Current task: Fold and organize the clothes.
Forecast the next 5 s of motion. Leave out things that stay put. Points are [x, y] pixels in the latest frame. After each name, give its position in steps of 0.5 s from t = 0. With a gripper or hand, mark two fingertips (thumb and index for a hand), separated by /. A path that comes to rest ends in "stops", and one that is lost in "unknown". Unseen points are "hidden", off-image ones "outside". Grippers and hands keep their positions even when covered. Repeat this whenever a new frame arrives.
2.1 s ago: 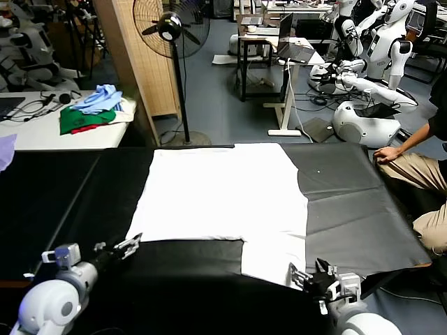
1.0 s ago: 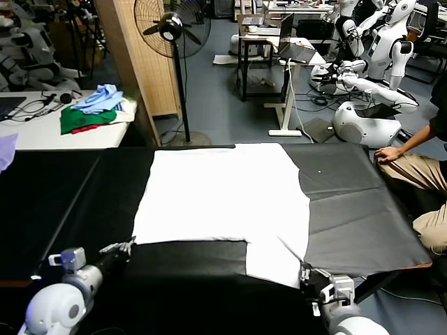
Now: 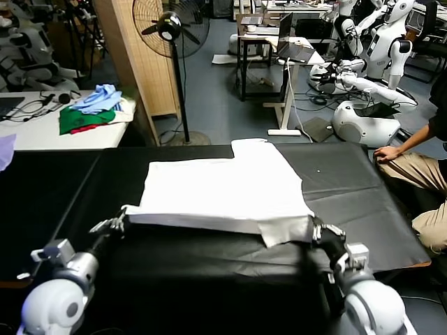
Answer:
white T-shirt: [229, 191] [227, 190] [225, 190] [225, 190] [225, 191] [226, 206] [224, 220] [222, 223] stops
robot's left gripper: [128, 207]/[130, 207] [132, 200]/[135, 199] [121, 205]/[146, 203] [128, 219]/[143, 216] [132, 224]/[134, 224] [128, 241]/[130, 241] [115, 266]/[124, 265] [101, 244]/[132, 242] [119, 193]/[143, 189] [128, 186]/[151, 181] [131, 189]/[152, 185]
robot's right gripper: [303, 199]/[301, 200] [301, 191]/[289, 197] [308, 215]/[283, 223] [295, 226]/[293, 226] [300, 232]/[298, 233] [312, 248]/[310, 249] [323, 249]/[304, 253] [328, 201]/[301, 205] [296, 162]/[274, 165] [277, 157]/[257, 159] [277, 161]/[257, 163]

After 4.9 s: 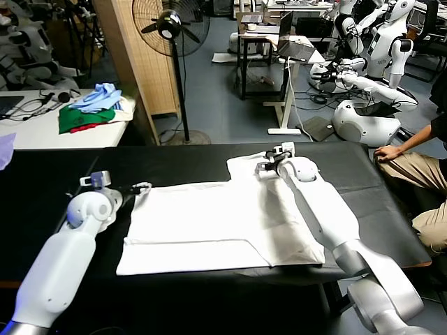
white T-shirt: [222, 223] [223, 221] [224, 220] [224, 218] [223, 226] [223, 232] [223, 233] [223, 234] [223, 234] [223, 232] [223, 229]
human hand: [379, 160]/[374, 154] [379, 160]/[375, 154] [379, 160]/[375, 154] [379, 160]/[374, 154] [378, 161]/[374, 154] [378, 161]/[373, 155] [377, 163]/[373, 156] [415, 140]/[413, 135] outside [429, 174]/[427, 167] [428, 176]/[427, 170]
robot's left gripper: [132, 188]/[153, 184] [142, 192]/[144, 191] [141, 187]/[143, 187] [133, 185]/[135, 185] [132, 206]/[135, 206] [133, 231]/[135, 231] [119, 227]/[142, 229] [125, 207]/[149, 203] [143, 216]/[155, 214] [150, 210]/[152, 210] [135, 197]/[151, 197]
robot's right gripper: [278, 161]/[258, 163] [270, 161]/[260, 162] [269, 152]/[267, 152] [285, 167]/[283, 167] [294, 199]/[292, 199] [297, 210]/[295, 211] [324, 192]/[300, 197] [312, 190]/[288, 193] [302, 195]/[283, 197] [298, 192]/[296, 192] [307, 192]/[290, 193]

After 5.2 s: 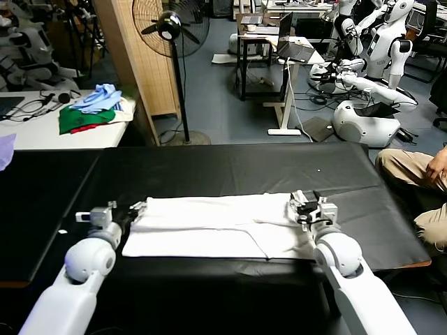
white T-shirt: [222, 228] [222, 228] [223, 228] [194, 226] [173, 225] [181, 224] [192, 224] [194, 224] [194, 225] [196, 224] [200, 223]
robot's left gripper: [124, 197]/[148, 197] [127, 222]/[152, 219] [145, 230]/[153, 229] [129, 221]/[132, 221] [79, 206]/[82, 207] [178, 218]/[181, 219] [213, 207]/[215, 207] [218, 206]/[234, 207] [186, 195]/[212, 195] [156, 208]/[183, 208] [151, 209]/[176, 207]
robot's right gripper: [315, 191]/[290, 193] [311, 190]/[285, 192] [308, 188]/[282, 191] [308, 188]/[281, 191] [307, 193]/[280, 195] [316, 199]/[289, 200] [312, 200]/[284, 202] [303, 196]/[277, 199] [253, 191]/[229, 200] [233, 210]/[212, 225] [260, 208]/[236, 221]

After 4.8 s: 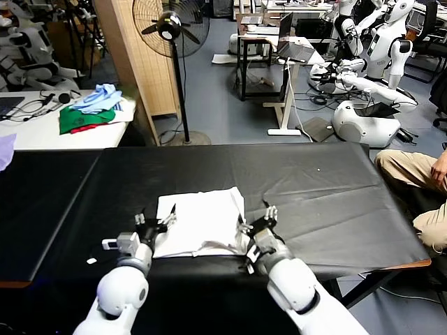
white T-shirt: [200, 223] [200, 223] [200, 223] [186, 220] [178, 219] [174, 219] [170, 219] [176, 217] [188, 213] [201, 209] [208, 208]
robot's left gripper: [153, 208]/[179, 207] [152, 219]/[174, 213] [157, 224]/[171, 214] [162, 215]/[164, 214] [121, 201]/[124, 201] [69, 174]/[72, 175] [151, 193]/[154, 193] [199, 193]/[223, 202] [171, 187]/[199, 194] [150, 192]/[179, 196] [136, 203]/[165, 205]
robot's right gripper: [258, 203]/[235, 217] [269, 214]/[243, 225] [272, 215]/[246, 225] [277, 214]/[250, 223] [286, 214]/[259, 221] [289, 213]/[261, 220] [292, 216]/[265, 222] [271, 220]/[245, 226] [229, 216]/[207, 219] [223, 202]/[221, 203] [268, 186]/[255, 192]

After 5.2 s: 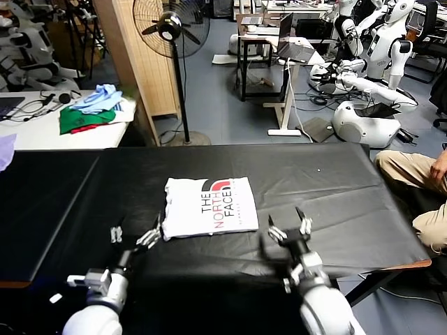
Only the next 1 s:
human hand: [432, 178]/[430, 172] [437, 165]/[434, 159] [443, 151]/[439, 147]
robot's left gripper: [132, 210]/[161, 212] [125, 242]/[155, 244] [118, 267]/[149, 267]
robot's right gripper: [284, 197]/[260, 205] [316, 248]/[285, 251] [322, 279]/[289, 281]

